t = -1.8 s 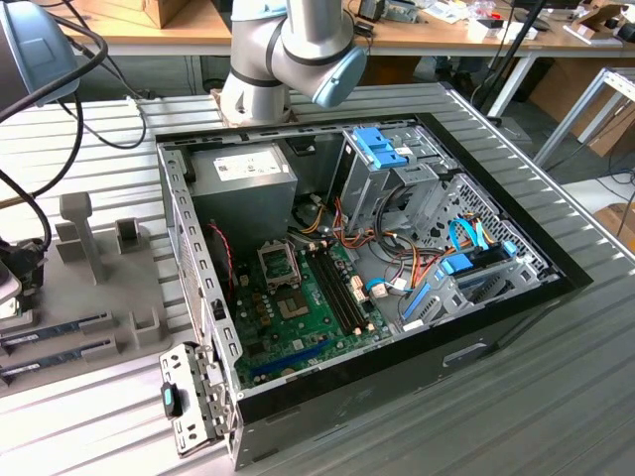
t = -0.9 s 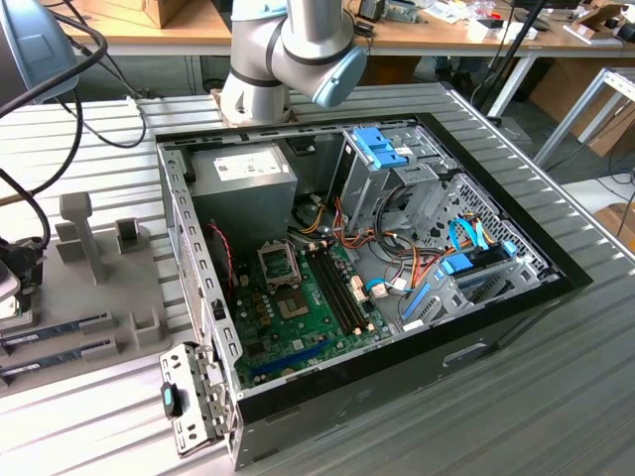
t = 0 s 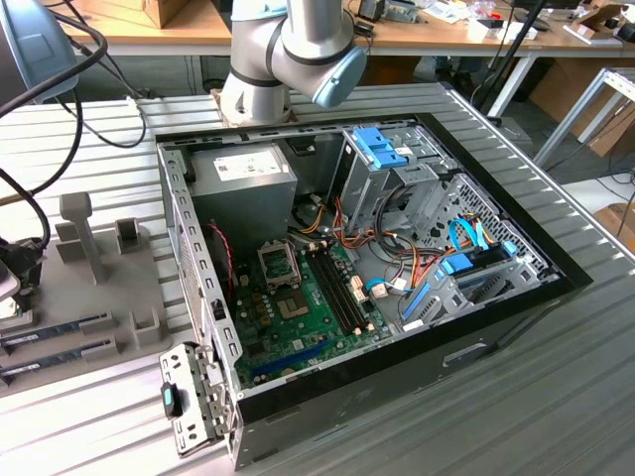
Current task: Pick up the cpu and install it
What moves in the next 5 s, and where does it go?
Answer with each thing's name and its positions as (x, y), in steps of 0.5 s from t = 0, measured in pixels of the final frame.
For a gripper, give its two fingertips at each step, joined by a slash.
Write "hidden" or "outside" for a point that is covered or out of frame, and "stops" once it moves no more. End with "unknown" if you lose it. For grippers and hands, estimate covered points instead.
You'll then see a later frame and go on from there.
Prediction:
gripper: (22, 302)/outside (22, 302)/outside (22, 302)/outside (21, 301)/outside (20, 300)/outside (20, 299)/outside (19, 298)/outside (18, 296)/outside (17, 294)/outside stops

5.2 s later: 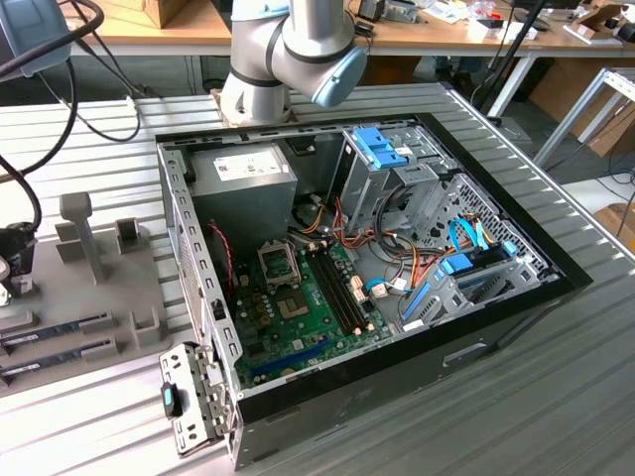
gripper: (14, 291)/outside (13, 290)/outside (12, 288)/outside (11, 287)/outside (10, 285)/outside (8, 283)/outside (7, 281)/outside (6, 280)/outside (6, 279)/outside (5, 279)/outside (3, 275)/outside

